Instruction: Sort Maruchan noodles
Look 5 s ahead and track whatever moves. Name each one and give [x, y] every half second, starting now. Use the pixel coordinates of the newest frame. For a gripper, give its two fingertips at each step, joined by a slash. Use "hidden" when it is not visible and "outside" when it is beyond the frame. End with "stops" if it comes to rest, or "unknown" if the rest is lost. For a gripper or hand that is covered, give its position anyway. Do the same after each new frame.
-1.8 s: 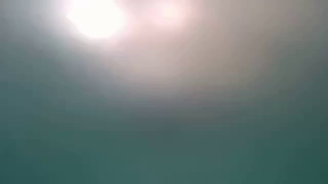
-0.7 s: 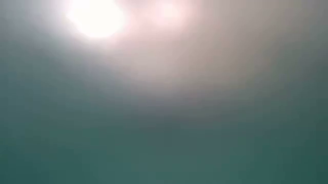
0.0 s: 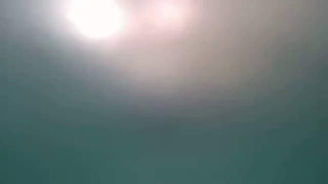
robot's left gripper: [95, 62]/[96, 55] [95, 62]/[96, 55] [95, 62]/[96, 55] [95, 62]/[96, 55] [95, 62]/[96, 55] [95, 62]/[96, 55] [95, 62]/[96, 55] [95, 62]/[96, 55] [95, 61]/[96, 55] [95, 49]/[96, 42] [90, 43]/[93, 35]
robot's right gripper: [237, 82]/[239, 84] [237, 82]/[239, 84] [237, 82]/[239, 84] [237, 82]/[239, 84] [237, 82]/[239, 84] [237, 82]/[239, 84] [237, 82]/[239, 84] [233, 70]/[235, 74] [233, 71]/[235, 74] [232, 69]/[234, 72] [231, 61]/[234, 62]

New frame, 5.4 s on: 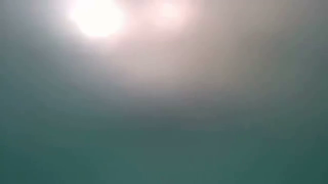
robot's left gripper: [90, 39]/[92, 32] [90, 39]/[93, 32] [91, 40]/[94, 34] [94, 37]/[97, 31] [107, 45]/[112, 41] [119, 60]/[125, 59] [133, 72]/[140, 72] [154, 79]/[159, 78] [160, 83]/[166, 81] [163, 79]/[169, 77] [169, 82]/[174, 80]
robot's right gripper: [232, 49]/[236, 50] [232, 48]/[237, 50] [233, 44]/[237, 47] [235, 44]/[241, 46] [239, 56]/[246, 59] [236, 70]/[242, 72] [233, 78]/[239, 81] [224, 84]/[228, 86] [219, 97]/[223, 98] [210, 102]/[211, 101] [203, 88]/[204, 90]

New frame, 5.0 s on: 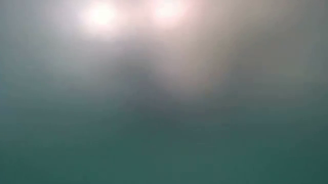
robot's left gripper: [169, 82]/[174, 80] [186, 91]/[191, 89] [187, 96]/[192, 96] [187, 96]/[192, 96] [187, 97]/[193, 97] [197, 102]/[202, 102] [194, 107]/[200, 107] [191, 112]/[197, 113] stops
robot's right gripper: [203, 88]/[204, 90] [212, 92]/[217, 95] [211, 97]/[217, 101] [207, 101]/[213, 105] [203, 97]/[209, 101] [205, 99]/[211, 102] [204, 98]/[210, 102] [203, 95]/[209, 100] [204, 89]/[209, 94] [205, 88]/[212, 94] [204, 88]/[214, 96]

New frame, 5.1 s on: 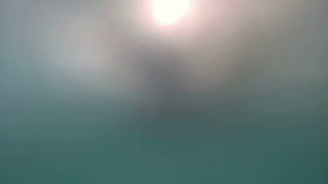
robot's left gripper: [190, 114]/[196, 114] [190, 114]/[195, 114] [188, 113]/[194, 114] [189, 110]/[196, 111] [189, 110]/[196, 111] [188, 112]/[194, 113] [188, 110]/[195, 110] [179, 110]/[185, 111] [175, 106]/[180, 108] [182, 99]/[189, 101] [181, 109]/[188, 111]
robot's right gripper: [205, 91]/[214, 98] [196, 95]/[204, 103] [192, 94]/[200, 103] [193, 95]/[200, 104] [190, 92]/[197, 101] [187, 88]/[193, 95] [189, 91]/[195, 97] [190, 92]/[195, 97] [196, 78]/[201, 84] [195, 88]/[200, 93] [193, 90]/[198, 95]

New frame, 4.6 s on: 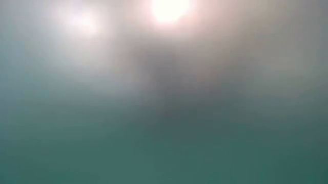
robot's left gripper: [184, 99]/[190, 100] [180, 111]/[187, 112] [179, 112]/[186, 114] [178, 112]/[185, 113] [176, 105]/[183, 106] [170, 93]/[177, 95] [163, 83]/[169, 85] [152, 75]/[158, 74] [154, 71]/[161, 71] [156, 61]/[165, 60] [157, 61]/[166, 59]
robot's right gripper: [193, 91]/[198, 96] [196, 90]/[201, 95] [192, 91]/[199, 99] [184, 95]/[189, 104] [184, 91]/[187, 95] [186, 89]/[188, 92] [182, 83]/[184, 86] [184, 74]/[185, 76] [194, 61]/[194, 65] [225, 31]/[223, 39] [303, 20]/[294, 32]

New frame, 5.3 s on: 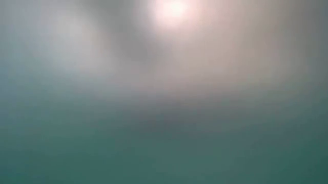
robot's left gripper: [158, 60]/[167, 57] [158, 59]/[167, 57] [158, 59]/[167, 57] [160, 61]/[169, 58] [161, 62]/[169, 59] [153, 70]/[162, 69] [140, 91]/[149, 91] [140, 103]/[149, 103] [164, 95]/[172, 92] [147, 93]/[155, 91] [145, 99]/[153, 96]
robot's right gripper: outside outside outside outside outside/[317, 44] [240, 31]/[239, 38] [201, 48]/[204, 55] [191, 73]/[195, 77] [190, 77]/[194, 80] [182, 79]/[185, 84] [172, 83]/[176, 87]

